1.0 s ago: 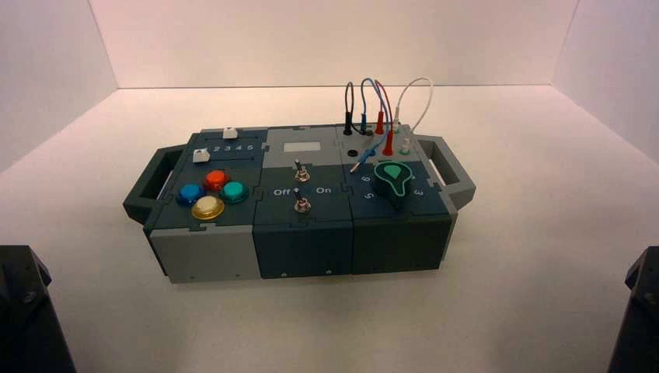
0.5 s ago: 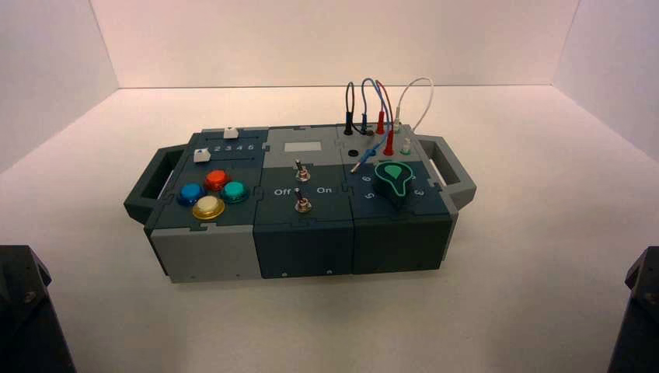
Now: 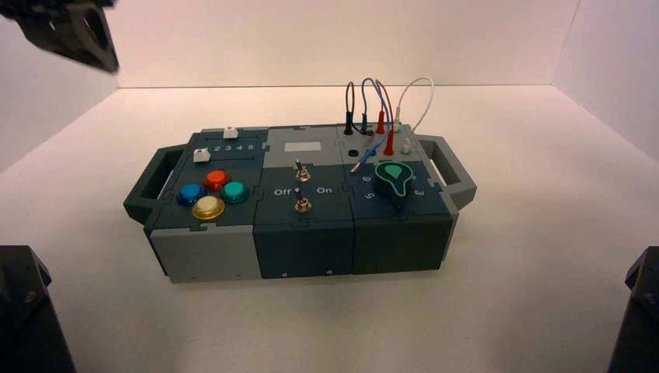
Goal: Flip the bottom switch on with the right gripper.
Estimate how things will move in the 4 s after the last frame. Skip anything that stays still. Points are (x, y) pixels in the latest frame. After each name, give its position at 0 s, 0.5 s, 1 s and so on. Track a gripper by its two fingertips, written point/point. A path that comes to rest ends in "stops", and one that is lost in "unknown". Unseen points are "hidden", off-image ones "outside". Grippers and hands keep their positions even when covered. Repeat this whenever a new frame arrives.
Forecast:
left gripper: (112, 73)/(117, 70) (149, 141)/(155, 139) (157, 167)/(163, 166) (161, 183)/(166, 182) stops
right gripper: outside (399, 31)/(405, 35) (352, 79)/(358, 81) (311, 121)/(317, 122) (293, 144)/(298, 145) (288, 157)/(293, 158) (283, 169)/(287, 171) (295, 159)/(300, 160) (311, 143)/(316, 144)

